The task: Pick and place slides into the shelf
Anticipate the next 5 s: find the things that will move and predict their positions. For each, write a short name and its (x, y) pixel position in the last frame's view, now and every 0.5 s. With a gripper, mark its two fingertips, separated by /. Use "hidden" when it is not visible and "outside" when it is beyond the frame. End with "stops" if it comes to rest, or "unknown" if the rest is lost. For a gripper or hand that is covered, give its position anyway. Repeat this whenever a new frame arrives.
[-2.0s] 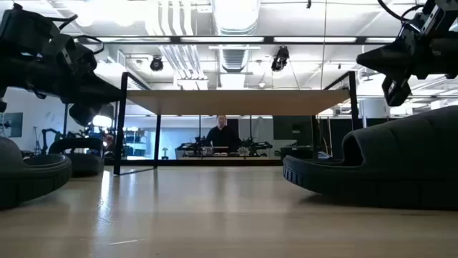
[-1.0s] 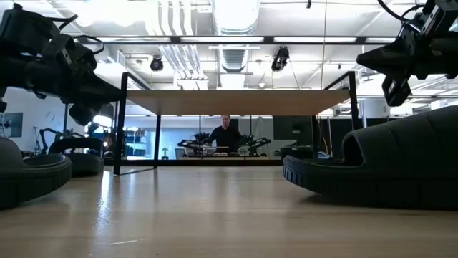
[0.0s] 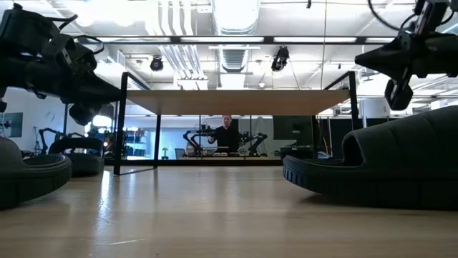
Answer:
robot's right gripper: (355, 61)/(355, 61) outside outside outside/(313, 5) (332, 37)/(339, 39) (358, 37)/(365, 42) outside (439, 95)/outside (457, 126)/outside (448, 143)/outside (457, 134)/(457, 134)

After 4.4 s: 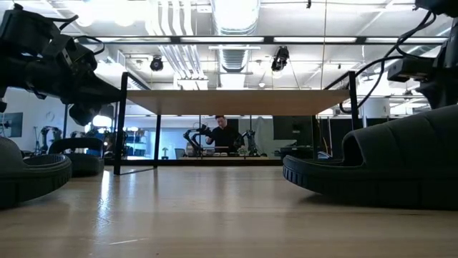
pink slide sandal: hidden hidden hidden (397, 77) (353, 108) (307, 141) (279, 162) (279, 162) (287, 152) (272, 153) (248, 164)
black slide sandal: (385, 163) (385, 163) (385, 163) (385, 163) (385, 163) (385, 163) (385, 163) (385, 163) (391, 165) (400, 166) (402, 165)
robot's right gripper: (448, 140)/outside outside (434, 78)/(434, 78) (403, 50)/(403, 50) (323, 79)/(323, 79) (280, 103)/(282, 104) (278, 92)/(278, 92) (326, 113)/(326, 113) (344, 175)/(344, 175) (240, 138)/(240, 138) (221, 106)/(221, 106)

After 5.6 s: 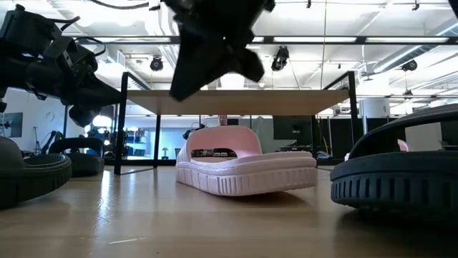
pink slide sandal: (245, 163) (245, 163) (256, 161) (250, 161) stops
black slide sandal: (402, 165) (402, 165) (402, 165) (402, 165) (402, 165) (402, 165) (402, 165) (402, 165) (402, 165) (401, 165) (378, 147)
robot's right gripper: (174, 102)/(174, 102) (171, 151)/(171, 151) (196, 153)/(196, 153) (221, 104)/(221, 104) (356, 87)/(356, 87) outside (441, 56)/(441, 56) outside outside (455, 94)/outside (405, 61)/(421, 90)

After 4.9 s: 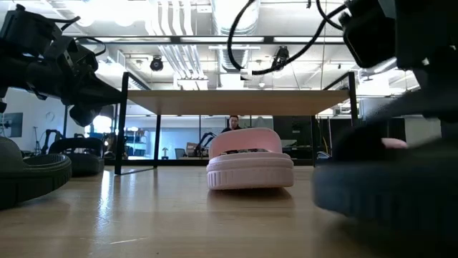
pink slide sandal: (250, 161) (250, 161) (250, 161) (250, 161) (250, 161) (255, 161) (257, 161) (285, 161) (296, 160) stops
black slide sandal: (395, 168) (311, 66) (212, 64) (113, 61) (96, 104) (105, 116) (110, 119) (152, 135) (167, 140) (170, 142) (170, 143)
robot's right gripper: (408, 68)/(431, 110) (288, 26)/(289, 27) (200, 8)/(200, 8) (100, 14)/(100, 15) (107, 83)/(107, 84) (109, 74)/(108, 91) (104, 66)/(105, 89) (118, 90)/(132, 116) (178, 40)/(194, 63) (195, 31)/(205, 59) (186, 103)/(196, 118)

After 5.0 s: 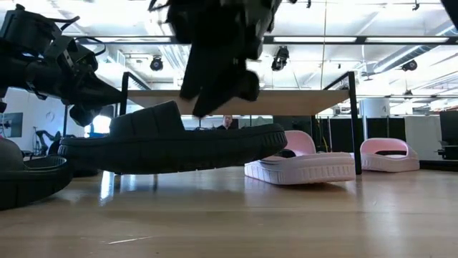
black slide sandal: (170, 143) (127, 130) (177, 143) (173, 143) (169, 143) (165, 143) (150, 147) (137, 148) (136, 151) (169, 148) (155, 161)
robot's right gripper: (186, 103)/(196, 118) (113, 89)/(121, 96) (178, 96)/(178, 96) (167, 74)/(167, 74) (158, 110)/(158, 110) (126, 101)/(126, 101) (87, 70)/(87, 70) (93, 87)/(93, 87) (75, 103)/(75, 103) (101, 155)/(101, 155) (164, 139)/(164, 139)

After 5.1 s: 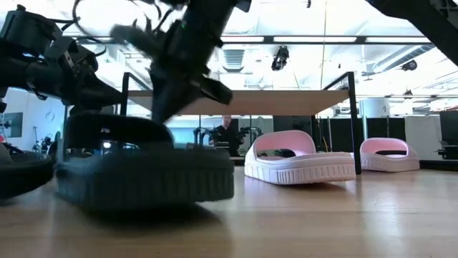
black slide sandal: (143, 167) (142, 168) (142, 168) (142, 168) (142, 168) (142, 168) (142, 168) (139, 170) (125, 174) (111, 179) (100, 183)
robot's left gripper: (123, 102)/(123, 102) (123, 102)/(123, 102) (124, 98)/(124, 98) (127, 33)/(127, 33) (103, 20)/(103, 20) (64, 35)/(64, 35) (15, 43)/(15, 43) (52, 91)/(52, 91) (55, 159)/(55, 159) (111, 160)/(111, 160) (71, 116)/(71, 116)
robot's right gripper: (153, 125)/(153, 125) (83, 90)/(83, 90) (91, 72)/(91, 72) (152, 80)/(152, 80) (171, 59)/(171, 59) (204, 49)/(204, 49) (210, 51)/(210, 51) (216, 43)/(216, 43) (224, 42)/(224, 42) (228, 33)/(228, 33) (239, 8)/(239, 8)

